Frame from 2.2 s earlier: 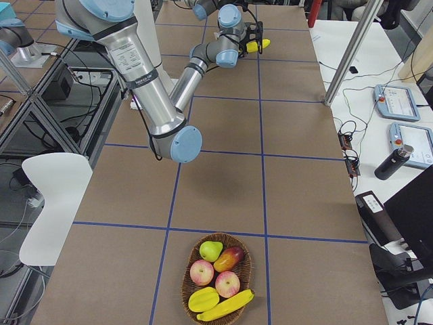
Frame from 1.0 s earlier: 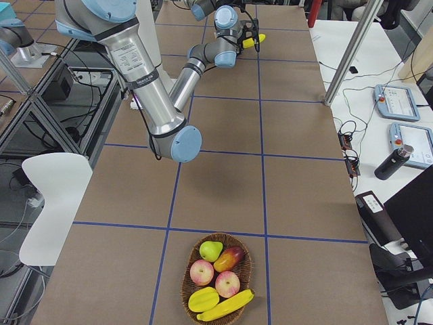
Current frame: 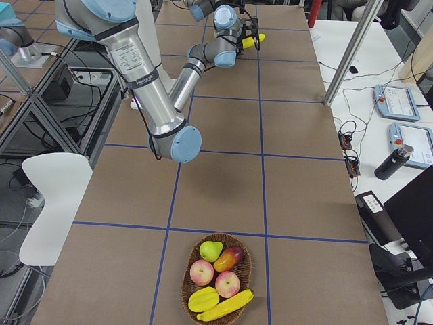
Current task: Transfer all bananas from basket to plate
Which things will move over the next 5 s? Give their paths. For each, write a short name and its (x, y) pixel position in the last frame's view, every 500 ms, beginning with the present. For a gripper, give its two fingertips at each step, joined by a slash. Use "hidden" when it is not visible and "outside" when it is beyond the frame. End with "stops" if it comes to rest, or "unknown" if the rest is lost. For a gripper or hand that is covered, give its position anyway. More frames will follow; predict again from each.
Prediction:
yellow banana: (248, 43) (244, 43) (240, 41) (236, 40) stops
robot's left gripper: (227, 46)/(227, 43) (227, 47)/(227, 45) (227, 47)/(228, 47) (225, 42)/(227, 43) (225, 41)/(227, 43) (227, 35)/(229, 39) (231, 20)/(234, 21) stops
robot's right gripper: (241, 36)/(242, 50) (246, 38)/(247, 57) (255, 74)/(256, 93) (260, 114)/(264, 133) (256, 158)/(264, 177) (250, 202)/(261, 223) (236, 241)/(249, 264) (247, 261)/(261, 286) (254, 272)/(263, 301) (248, 280)/(252, 311) (249, 273)/(253, 302)

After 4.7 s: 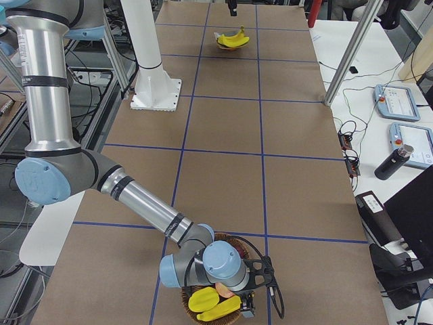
yellow banana: (226, 307) (226, 307) (226, 307) (226, 307) (226, 307) (226, 307) (227, 307) (232, 310) (244, 311) (263, 288) (285, 241)
robot's right gripper: (248, 277)/(252, 307) (250, 272)/(254, 300) (252, 277)/(256, 304) (249, 280)/(252, 303) (243, 288)/(246, 311) (245, 293)/(247, 307) (250, 291)/(252, 301) (250, 293)/(253, 303) (258, 298)/(263, 308) (286, 270)/(290, 280) (310, 225)/(312, 233)

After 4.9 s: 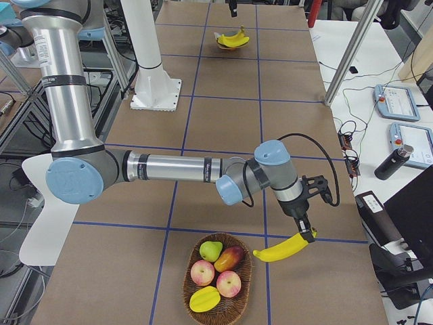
yellow banana: (285, 248) (284, 182) (276, 122) (258, 73) (244, 57) (230, 41) (229, 39) (229, 36) (228, 34) stops
robot's left gripper: (233, 19)/(235, 18) (233, 19)/(235, 18) (236, 18)/(237, 17) (238, 21)/(239, 18) (240, 24)/(239, 20) (234, 32)/(232, 27) (228, 38)/(225, 33) (227, 39)/(226, 37) (227, 39)/(226, 37) (227, 39)/(226, 38) (228, 32)/(225, 32)
robot's right gripper: (309, 232)/(311, 240) (311, 165)/(310, 172) (298, 110)/(297, 117) (276, 70)/(274, 76) (256, 48)/(254, 55) (246, 35)/(244, 42) (245, 31)/(243, 39) (244, 30)/(242, 38) (244, 22)/(240, 37) (251, 38)/(248, 56) (262, 73)/(261, 91)

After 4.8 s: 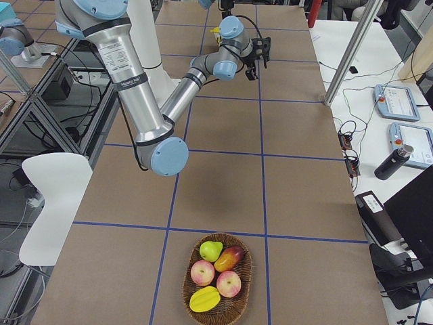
robot's left gripper: (228, 35)/(226, 34) (227, 30)/(224, 31) (229, 32)/(225, 33) (230, 34)/(227, 35) (233, 32)/(226, 35) (242, 21)/(234, 24) (247, 3)/(241, 7) outside outside outside outside
robot's right gripper: (258, 59)/(256, 77) (267, 92)/(268, 109) (271, 126)/(277, 146) (272, 141)/(280, 161) (272, 144)/(281, 164) (273, 148)/(281, 168) (272, 174)/(280, 195) (260, 191)/(266, 214) (250, 198)/(257, 221) (244, 203)/(251, 225) (243, 203)/(248, 225)

